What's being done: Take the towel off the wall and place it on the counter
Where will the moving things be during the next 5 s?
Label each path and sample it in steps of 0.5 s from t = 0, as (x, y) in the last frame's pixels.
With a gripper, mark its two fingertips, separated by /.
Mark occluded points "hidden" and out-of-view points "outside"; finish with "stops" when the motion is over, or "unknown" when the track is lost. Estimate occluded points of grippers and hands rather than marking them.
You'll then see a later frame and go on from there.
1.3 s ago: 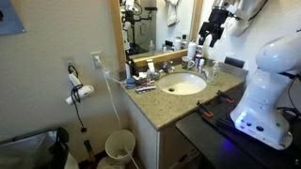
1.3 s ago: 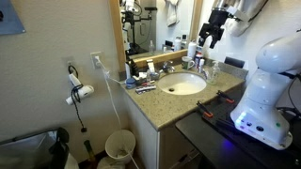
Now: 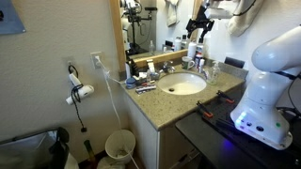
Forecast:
white towel: (246, 8) (246, 8) (246, 8) (246, 8) (246, 8) (247, 8) (247, 8) (247, 7) (241, 5) (231, 3) (201, 4)
gripper: (201, 37)/(189, 37) (207, 22)/(193, 22) (220, 1)/(205, 3) outside outside outside outside outside outside outside outside

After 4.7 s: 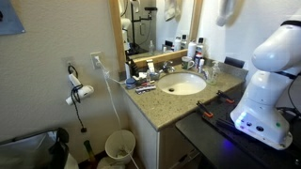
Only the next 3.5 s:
white towel: (227, 2) (189, 6) (172, 11) (160, 26) (161, 44) (169, 64) (172, 73) (166, 100)
gripper: outside outside outside outside (153, 22)/(152, 22) (165, 45)/(164, 45) (168, 55)/(167, 55) (169, 54)/(163, 55)

